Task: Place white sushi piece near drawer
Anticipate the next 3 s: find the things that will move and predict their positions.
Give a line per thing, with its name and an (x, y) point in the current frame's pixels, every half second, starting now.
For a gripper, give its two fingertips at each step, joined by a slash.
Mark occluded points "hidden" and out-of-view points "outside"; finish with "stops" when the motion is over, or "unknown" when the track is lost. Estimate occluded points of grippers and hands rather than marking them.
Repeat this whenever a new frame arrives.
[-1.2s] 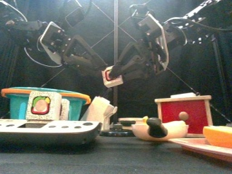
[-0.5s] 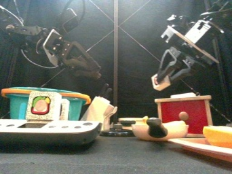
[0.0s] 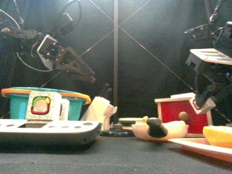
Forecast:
white sushi piece: (203, 104) (219, 119) hidden hidden hidden hidden hidden
robot's right gripper: (196, 101)/(209, 101) (215, 117)/(231, 120) (220, 126)/outside (222, 129)/outside (218, 128)/outside (218, 128)/outside (215, 127)/outside

